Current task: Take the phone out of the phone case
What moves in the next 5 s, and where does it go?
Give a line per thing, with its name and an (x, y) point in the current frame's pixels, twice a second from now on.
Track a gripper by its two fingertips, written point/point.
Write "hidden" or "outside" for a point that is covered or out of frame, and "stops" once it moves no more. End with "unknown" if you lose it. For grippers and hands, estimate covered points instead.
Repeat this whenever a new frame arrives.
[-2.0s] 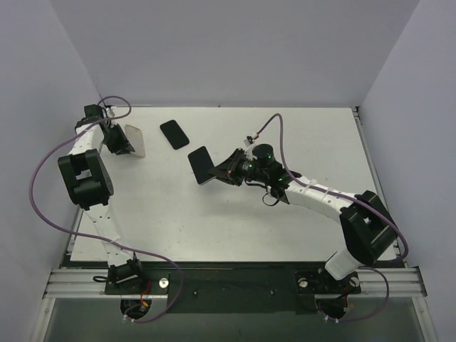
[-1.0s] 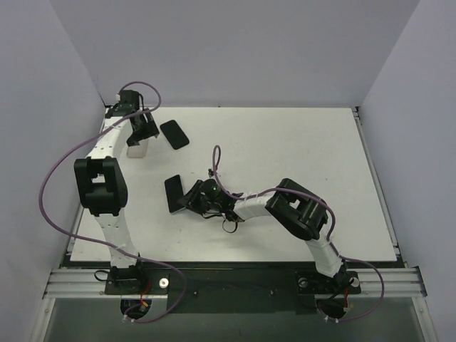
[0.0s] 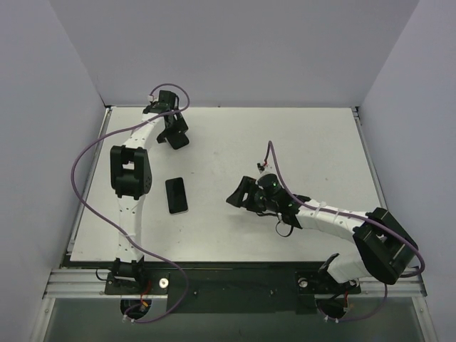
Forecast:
black phone with purple edge: (175, 134) (175, 134) (175, 134) (175, 136) (175, 145) (171, 145) (171, 145) (171, 144) (179, 142) (225, 147) (237, 165)
black phone case: (175, 134) (175, 134) (175, 134) (175, 136) (175, 145) (171, 145) (171, 145) (171, 144) (179, 142) (225, 147) (237, 165)
robot's left gripper: (165, 142)/(182, 134) (168, 146)/(184, 136) (168, 144)/(185, 136) (170, 144)/(184, 138) (167, 158)/(185, 152) (162, 154)/(180, 147) (161, 151)/(179, 144) (164, 148)/(176, 145) (168, 144)/(185, 139) (218, 146)/(234, 153) (232, 160)/(243, 176)
robot's right gripper: (228, 200)/(240, 203) (233, 202)/(244, 206) (235, 204)/(244, 208) (237, 202)/(246, 206) (239, 203)/(247, 206) (240, 201)/(248, 205) (240, 202)/(248, 206) (241, 201)/(249, 205) (249, 197)/(259, 199) (272, 168)/(286, 175) (262, 166)/(275, 172)

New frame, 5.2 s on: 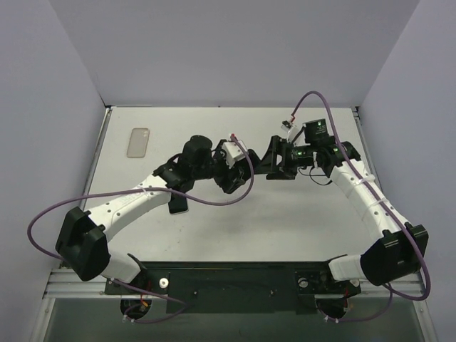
black phone with purple edge: (241, 170) (248, 190) (252, 189) (261, 176) (262, 152) (256, 146) (253, 144) (255, 149) (257, 154) (253, 166) (249, 162)
black phone case: (241, 170) (248, 190) (252, 189) (261, 176) (262, 152) (256, 146) (253, 144) (255, 149) (257, 154) (253, 166) (249, 162)
robot's left gripper: (235, 163)/(245, 180) (245, 176)/(250, 197) (245, 173)/(253, 195) (215, 135)/(234, 148) (222, 142)/(233, 141) (229, 136)/(228, 132) (229, 135)/(229, 131) (239, 140)/(238, 138) (249, 146)/(249, 146) (253, 163)/(252, 164) (246, 144)/(242, 143)
robot's right gripper: (255, 172)/(266, 176) (251, 179)/(257, 181) (255, 175)/(257, 176) (266, 169)/(267, 170) (273, 146)/(274, 147) (262, 140)/(263, 141) (263, 138)/(263, 139) (257, 136)/(258, 137) (262, 152)/(274, 153) (256, 191)/(259, 189) (246, 181)/(247, 181)

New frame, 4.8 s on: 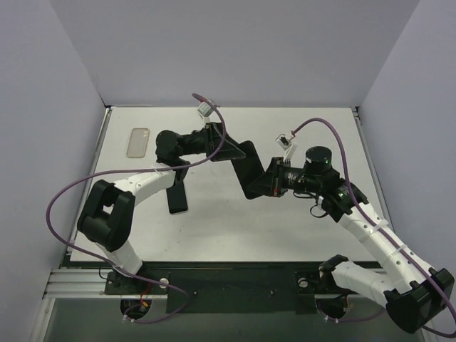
black phone with purple edge: (249, 170) (251, 146) (236, 152) (236, 155) (235, 159) (232, 165) (231, 169) (231, 169) (217, 159) (216, 151) (214, 150)
black phone case: (249, 170) (251, 146) (236, 152) (236, 155) (235, 159) (232, 165) (231, 169) (231, 169) (217, 159) (216, 151) (214, 150)
robot's left gripper: (249, 153)/(245, 154) (246, 140)/(242, 136) (246, 140)/(244, 138) (246, 142)/(245, 142) (247, 147)/(246, 146) (245, 154)/(244, 153) (247, 157)/(245, 157) (249, 157)/(247, 157) (223, 139)/(223, 139) (218, 129)/(217, 129) (217, 129)/(215, 129)
robot's right gripper: (248, 187)/(249, 187) (244, 163)/(245, 163) (231, 168)/(232, 169) (236, 180)/(242, 178) (240, 189)/(241, 188) (236, 198)/(238, 195) (236, 203)/(237, 199) (233, 199)/(234, 197) (234, 185)/(242, 183) (224, 183)/(229, 178) (221, 177)/(224, 174)

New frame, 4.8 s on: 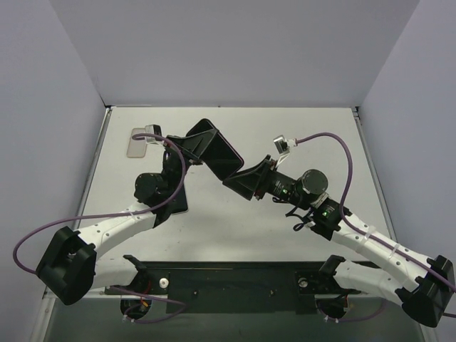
black phone with purple edge: (214, 150) (212, 148) (212, 144) (204, 147) (198, 153) (206, 155) (209, 157) (210, 157) (211, 153) (217, 147) (205, 152)
black phone case: (214, 150) (212, 148) (212, 144) (204, 147) (198, 153) (206, 155) (209, 157) (210, 157) (212, 153) (218, 147) (205, 152)
robot's left gripper: (217, 129)/(215, 129) (215, 128)/(213, 128) (217, 124)/(214, 123) (215, 127)/(212, 126) (207, 133)/(205, 133) (211, 133)/(211, 132) (220, 141)/(219, 140) (221, 144)/(219, 143) (223, 135)/(221, 135) (230, 129)/(227, 129) (217, 137)/(216, 136)
robot's right gripper: (224, 180)/(228, 176) (216, 176)/(217, 175) (212, 176)/(214, 173) (231, 171)/(232, 170) (239, 184)/(244, 182) (231, 181)/(237, 179) (222, 188)/(224, 184) (220, 194)/(220, 191) (221, 183)/(222, 180) (230, 167)/(232, 164) (239, 195)/(250, 191)

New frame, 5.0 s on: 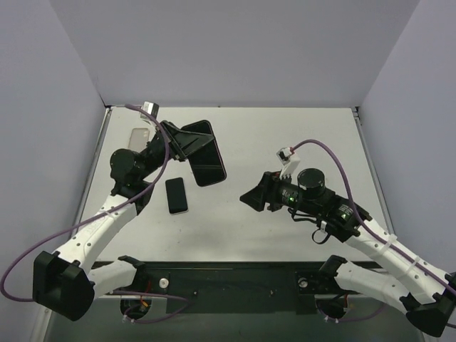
black phone with purple edge: (204, 153) (205, 156) (204, 154) (203, 151) (207, 148) (213, 144) (221, 137) (229, 131) (235, 136) (240, 148) (239, 158)
black phone case: (204, 153) (205, 156) (204, 154) (203, 151) (207, 148) (213, 144) (221, 138) (229, 132) (204, 126) (174, 130) (162, 138)
robot's left gripper: (214, 136)/(213, 135) (214, 138)/(213, 138) (214, 137)/(213, 136) (212, 134)/(211, 134) (219, 133)/(218, 131) (211, 149)/(209, 149) (210, 150)/(210, 152) (220, 154)/(219, 155) (219, 142)/(219, 142) (168, 139)/(169, 139) (155, 145)/(157, 145)
robot's right gripper: (241, 197)/(252, 194) (233, 175)/(235, 176) (227, 169)/(228, 171) (223, 167)/(224, 169) (210, 169)/(211, 169) (218, 160)/(218, 161) (228, 149)/(228, 150) (229, 149)/(229, 150) (232, 153)/(231, 154) (240, 170)/(240, 170) (240, 178)/(240, 178)

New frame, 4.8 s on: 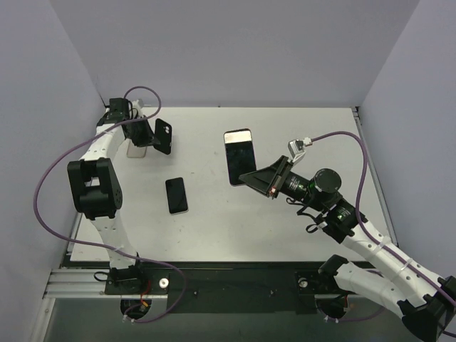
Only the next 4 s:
black phone with purple edge: (240, 157) (238, 160) (236, 163) (231, 170) (219, 179) (202, 184) (196, 188) (192, 190) (194, 193)
robot's left gripper: (157, 144)/(159, 143) (153, 151)/(154, 150) (153, 151)/(154, 150) (150, 153)/(154, 150) (138, 146)/(147, 140) (157, 130)/(167, 125) (156, 130)/(165, 124) stops
robot's right gripper: (240, 176)/(241, 177) (235, 180)/(236, 181) (235, 180)/(235, 181) (230, 186)/(231, 187) (221, 197)/(222, 198) (203, 197)/(204, 197) (195, 201)/(197, 201) (191, 205)/(194, 205) (187, 204)/(204, 207)

